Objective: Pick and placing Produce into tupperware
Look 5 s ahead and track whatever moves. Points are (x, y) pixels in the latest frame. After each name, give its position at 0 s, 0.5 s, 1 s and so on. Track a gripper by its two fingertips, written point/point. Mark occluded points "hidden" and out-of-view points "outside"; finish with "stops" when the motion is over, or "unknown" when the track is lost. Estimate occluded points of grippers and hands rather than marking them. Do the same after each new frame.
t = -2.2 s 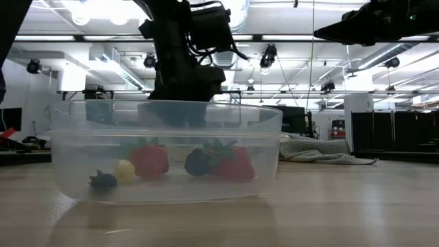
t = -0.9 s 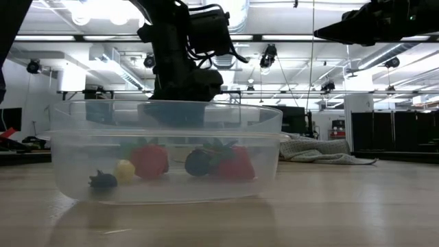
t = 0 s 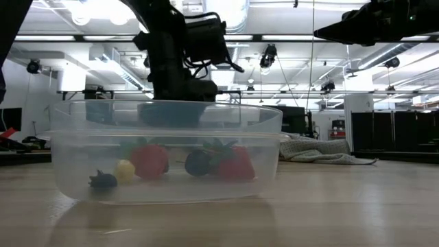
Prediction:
yellow lemon: (184, 154) (184, 154) (184, 154) (184, 154) (184, 154) (184, 153) (186, 152) (192, 135) (206, 80) (191, 56) (180, 113)
robot's left gripper: (179, 153)/(192, 150) (184, 154)/(197, 151) (179, 159)/(191, 157) (176, 162)/(185, 161) (177, 162)/(184, 161) (177, 162)/(184, 160) (179, 161)/(185, 159) (190, 149)/(195, 146) (202, 91)/(207, 82) (185, 72)/(189, 55) (170, 135)/(168, 121)

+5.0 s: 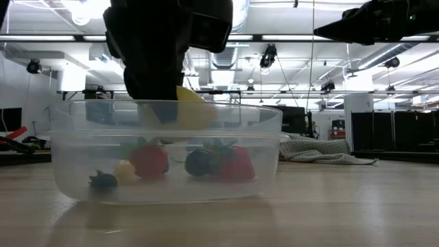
yellow lemon: (180, 113) (182, 112) (177, 141) (171, 153) (191, 155) (191, 156) (191, 157) (182, 157) (191, 156) (193, 156) (181, 156)
robot's left gripper: (170, 135)/(168, 121) (172, 134)/(171, 118) (173, 135)/(172, 117) (199, 110)/(199, 94) outside outside outside (95, 3)/outside (95, 6)/outside (105, 24)/(96, 14) (112, 53)/(105, 45)
robot's right gripper: (317, 33)/(314, 33) (317, 33)/(314, 33) (317, 33)/(314, 33) (317, 33)/(314, 33) (318, 25)/(316, 26) (341, 4)/(339, 6) outside (359, 37)/(352, 42) (355, 58)/(349, 63) (349, 71)/(344, 75) (348, 62)/(343, 66)

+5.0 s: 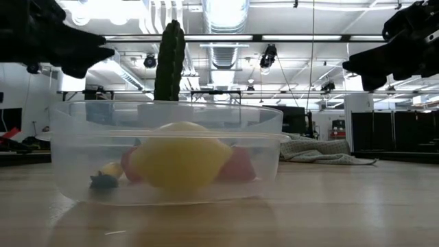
yellow lemon: (181, 156) (186, 156) (191, 156) (184, 156) (187, 156) (184, 156) (185, 156) (193, 156) (193, 156) (188, 156) (192, 156)
robot's left gripper: (112, 53)/(105, 45) (112, 68)/(109, 65) (109, 67)/(109, 67) stops

